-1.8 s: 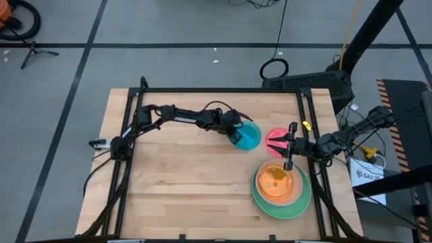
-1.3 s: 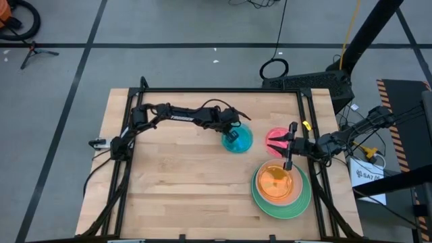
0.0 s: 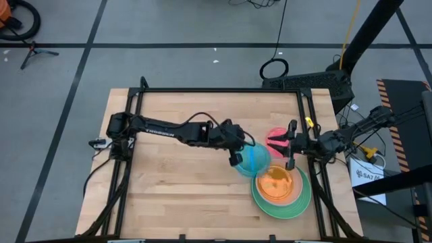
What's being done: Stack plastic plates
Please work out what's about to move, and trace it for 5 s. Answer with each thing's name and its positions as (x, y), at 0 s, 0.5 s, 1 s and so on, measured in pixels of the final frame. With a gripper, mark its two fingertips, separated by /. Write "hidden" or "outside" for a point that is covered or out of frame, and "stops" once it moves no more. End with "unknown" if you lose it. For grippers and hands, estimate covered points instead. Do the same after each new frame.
translucent blue plate: (252, 159) (263, 170) (268, 176) (269, 177) (269, 178) (269, 179) (269, 179) (269, 179) (269, 179) (271, 182) (272, 182)
robot's left gripper: (245, 142)/(245, 142) (257, 157)/(257, 157) (260, 156)/(260, 156) (261, 158)/(261, 158) (261, 158)/(262, 161) (253, 149)/(254, 153) (225, 125)/(226, 129) (210, 123)/(211, 128) (204, 124)/(205, 128) (201, 126)/(202, 130) (184, 113)/(186, 118)
robot's right gripper: (268, 143)/(268, 139) (270, 150)/(269, 144) (271, 151)/(271, 146) (271, 151)/(271, 146) (271, 151)/(271, 146) (271, 151)/(270, 146) (262, 152)/(261, 147) (250, 162)/(251, 158) (248, 171)/(250, 168) (257, 171)/(259, 168) (249, 169)/(252, 166)

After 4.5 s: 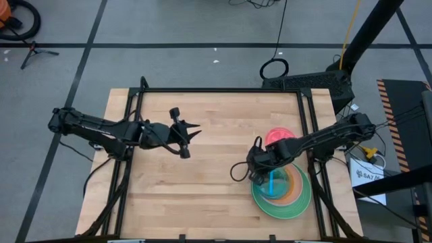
robot's left gripper: (201, 126)/(202, 130) (184, 113)/(186, 118) (182, 115)/(184, 120) (182, 116)/(184, 120) (182, 116)/(184, 120) (182, 116)/(183, 121) stops
robot's right gripper: (257, 171)/(259, 168) (249, 169)/(252, 166) (255, 171)/(257, 168) (259, 174)/(262, 171) (244, 170)/(246, 167) (254, 173)/(257, 169) (258, 175)/(260, 172) (254, 156)/(257, 153) (274, 144)/(276, 142) (273, 141)/(273, 141) (262, 138)/(262, 138)

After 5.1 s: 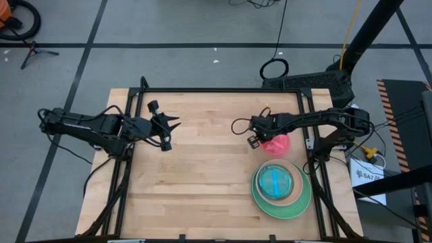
translucent pink plate: (275, 141) (275, 141) (268, 141) (260, 140) (253, 140) (253, 140) (253, 140) (249, 141) (248, 142) (249, 140) (243, 143)
robot's right gripper: (260, 138)/(260, 138) (259, 134)/(259, 134) (263, 136)/(263, 136) (240, 136)/(240, 136) (250, 134)/(250, 134) (263, 133)/(265, 126) (261, 133)/(263, 125) (258, 137)/(261, 130) (254, 135)/(259, 130) (256, 133)/(257, 132) (253, 132)/(253, 132)

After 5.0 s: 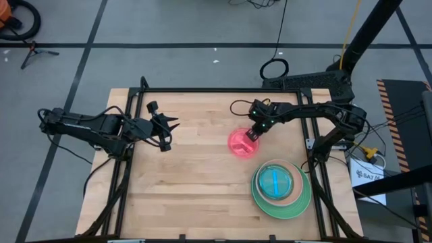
translucent pink plate: (243, 143) (234, 143) (246, 171) (270, 178) (275, 180) stops
robot's left gripper: (178, 119)/(180, 123) (178, 119)/(180, 123) (178, 119)/(180, 123) (178, 119)/(180, 123) (178, 119)/(180, 123) (178, 119)/(180, 123) (179, 125)/(180, 129) (175, 140)/(176, 144) (183, 146)/(184, 151) (185, 146)/(184, 151) (176, 141)/(175, 146)
robot's right gripper: (253, 132)/(253, 132) (243, 132)/(243, 131) (246, 155)/(246, 155) (282, 165)/(282, 165) (283, 166)/(285, 164) (262, 158)/(264, 155) (240, 152)/(240, 149) (247, 148)/(247, 146) (255, 145)/(255, 143) (259, 143)/(259, 141) (265, 139)/(265, 137)

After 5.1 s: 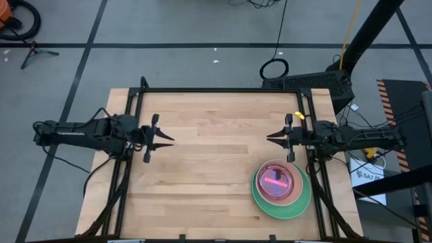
robot's right gripper: (266, 139)/(266, 137) (269, 140)/(269, 139) (271, 142)/(271, 140) (271, 143)/(271, 141) (270, 144)/(270, 143) stops

